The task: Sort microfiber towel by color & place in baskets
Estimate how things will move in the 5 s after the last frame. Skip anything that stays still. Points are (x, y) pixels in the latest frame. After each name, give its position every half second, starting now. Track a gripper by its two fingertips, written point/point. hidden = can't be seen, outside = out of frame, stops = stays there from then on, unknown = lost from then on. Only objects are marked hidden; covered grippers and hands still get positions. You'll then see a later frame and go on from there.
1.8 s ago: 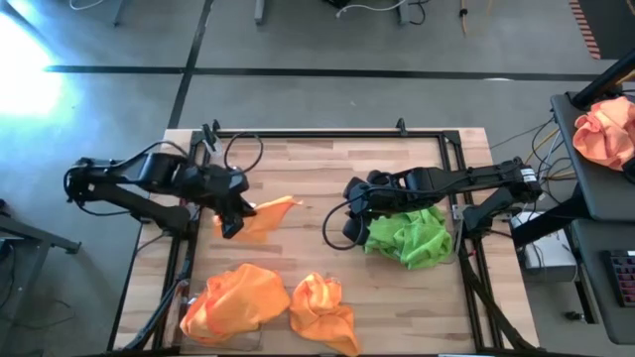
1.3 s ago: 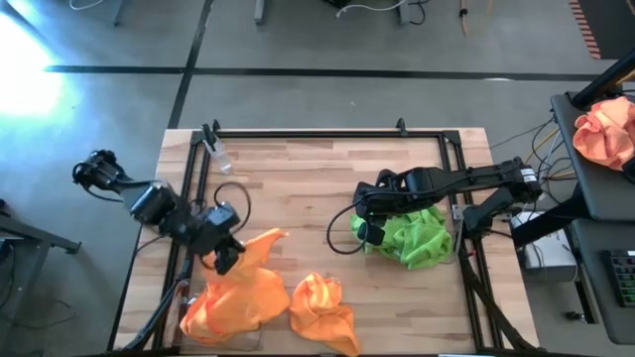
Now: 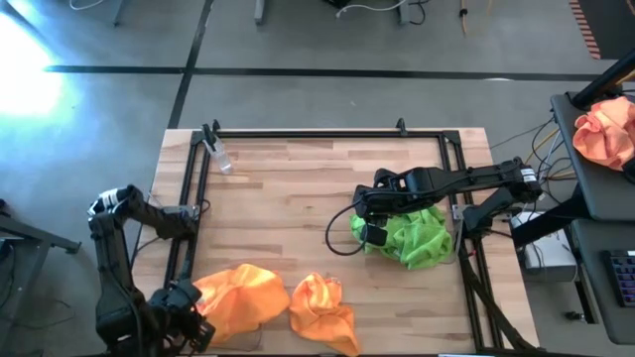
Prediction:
robot's left gripper: (203, 318)/(204, 319) (203, 317)/(207, 320) (201, 312)/(212, 321) (222, 283)/(232, 296) (252, 240)/(261, 254) (283, 230)/(292, 244) (297, 234)/(304, 250) (306, 254)/(310, 271) (309, 272)/(314, 288) (311, 283)/(319, 299) (310, 291)/(319, 306)

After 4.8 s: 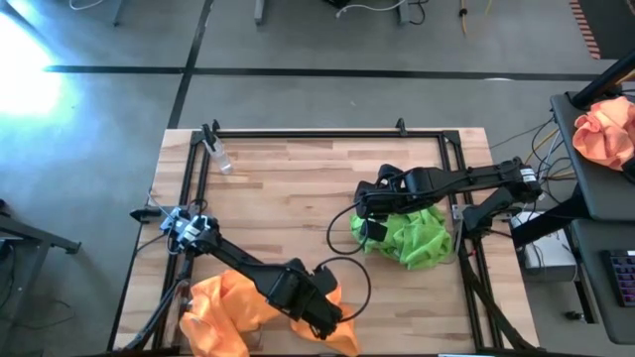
orange microfiber towel: (322, 312) (322, 312) (322, 312) (322, 312) (322, 312) (322, 312) (322, 312) (322, 312) (322, 302) (319, 299) (293, 305)
robot's left gripper: (312, 290)/(320, 305) (317, 300)/(324, 315) (323, 300)/(328, 316) (319, 296)/(323, 311) (322, 288)/(326, 302) (317, 289)/(321, 301) (320, 294)/(321, 298) (323, 299)/(323, 299) (319, 287)/(319, 287) (320, 294)/(320, 294) (291, 300)/(291, 300)

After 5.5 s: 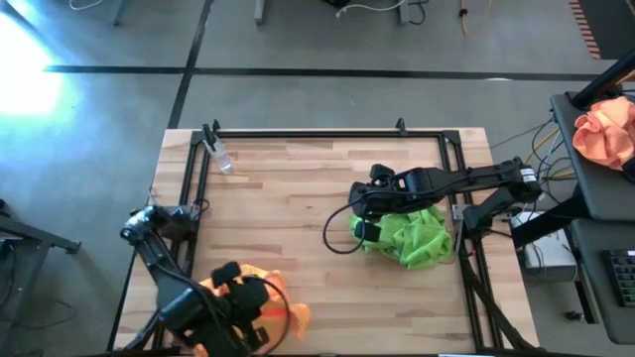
orange microfiber towel: (269, 318) (245, 318) (230, 316) stops
robot's left gripper: (266, 301)/(266, 301) (221, 298)/(221, 298) (189, 307)/(189, 307) (189, 306)/(189, 306) (188, 303)/(191, 309) (186, 310)/(193, 321) (203, 307)/(208, 320) (221, 295)/(223, 311) (225, 283)/(228, 301) (214, 280)/(216, 298) (202, 270)/(201, 288)
robot's right gripper: (358, 207)/(359, 201) (357, 207)/(360, 201) (356, 206)/(358, 201) (355, 206)/(358, 201) (355, 206)/(358, 201) (355, 206)/(358, 201) (355, 206)/(358, 201) (356, 207)/(358, 202) (356, 212)/(358, 206) (377, 202)/(379, 196) (384, 209)/(385, 202)

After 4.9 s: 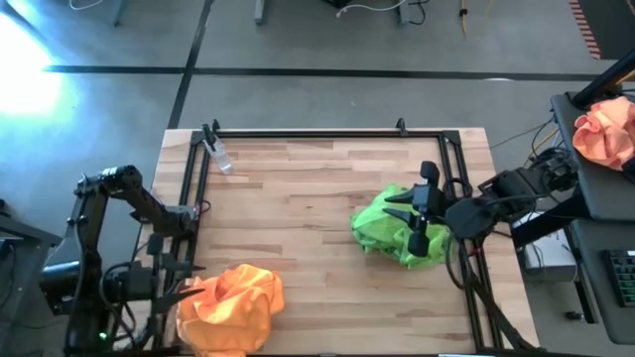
robot's left gripper: (202, 274)/(201, 292) (208, 249)/(208, 265) (210, 228)/(210, 242) (209, 211)/(208, 225) (212, 207)/(210, 220) (212, 203)/(211, 216) (214, 192)/(215, 204) (211, 167)/(216, 176) (192, 147)/(201, 151) (203, 156)/(212, 159) (207, 160)/(215, 165)
robot's right gripper: (384, 209)/(385, 202) (391, 204)/(392, 197) (402, 197)/(404, 190) stops

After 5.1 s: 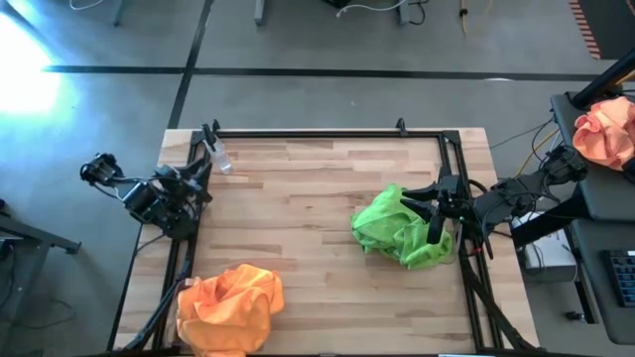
robot's right gripper: (401, 200)/(402, 194) (398, 206)/(399, 201) (396, 209)/(397, 204) (403, 207)/(403, 201) (433, 209)/(431, 202) (449, 206)/(446, 199) (441, 214)/(439, 208) (432, 221)/(429, 215) (426, 225)/(424, 220) (423, 228)/(421, 222) (420, 230)/(418, 224)

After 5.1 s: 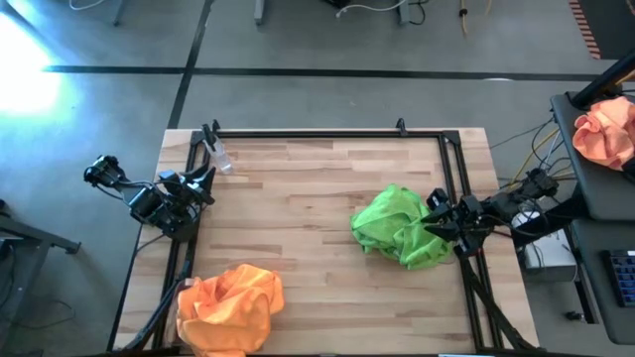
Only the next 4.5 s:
robot's left gripper: (209, 164)/(215, 168) (210, 166)/(217, 169) (217, 172)/(224, 176) (229, 185)/(235, 191) (242, 205)/(245, 218) (240, 236)/(240, 248) (243, 237)/(243, 250) (237, 266)/(223, 281) (231, 267)/(216, 281) (230, 266)/(215, 281)
robot's right gripper: (421, 230)/(418, 224) (415, 229)/(412, 224) (405, 220)/(405, 216) stops

